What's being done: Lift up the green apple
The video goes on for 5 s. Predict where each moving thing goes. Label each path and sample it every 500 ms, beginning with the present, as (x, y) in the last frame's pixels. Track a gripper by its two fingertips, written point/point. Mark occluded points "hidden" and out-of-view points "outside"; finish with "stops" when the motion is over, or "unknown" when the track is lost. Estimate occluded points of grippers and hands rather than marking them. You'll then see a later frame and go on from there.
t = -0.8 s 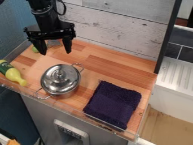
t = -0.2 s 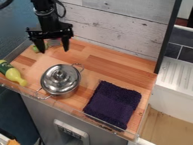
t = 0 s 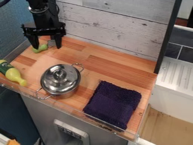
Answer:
spatula with green handle: (46, 46) (46, 46) (46, 46) (47, 47) (47, 47) (49, 45) (49, 41) (26, 44) (13, 46) hidden hidden
black robot gripper: (36, 49)/(59, 48) (29, 45)/(47, 49) (27, 44)/(40, 51) (32, 47)/(42, 53) (36, 51)/(43, 55) (37, 50)/(45, 54) (36, 45)/(44, 51) (14, 49)/(22, 54) (1, 51)/(9, 56) outside outside

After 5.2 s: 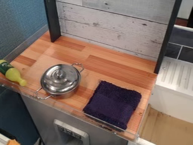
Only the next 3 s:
spatula with green handle: hidden hidden (3, 72) (12, 70) (26, 67) (41, 64) (49, 62)
yellow bottle with green label: (11, 72) (14, 70) (18, 67) (29, 65) (45, 63) (61, 62) (71, 61)
black robot gripper: outside outside (0, 70)/(1, 76) (7, 70)/(10, 75) (19, 68)/(25, 73) (31, 67)/(40, 71) (38, 67)/(49, 70)

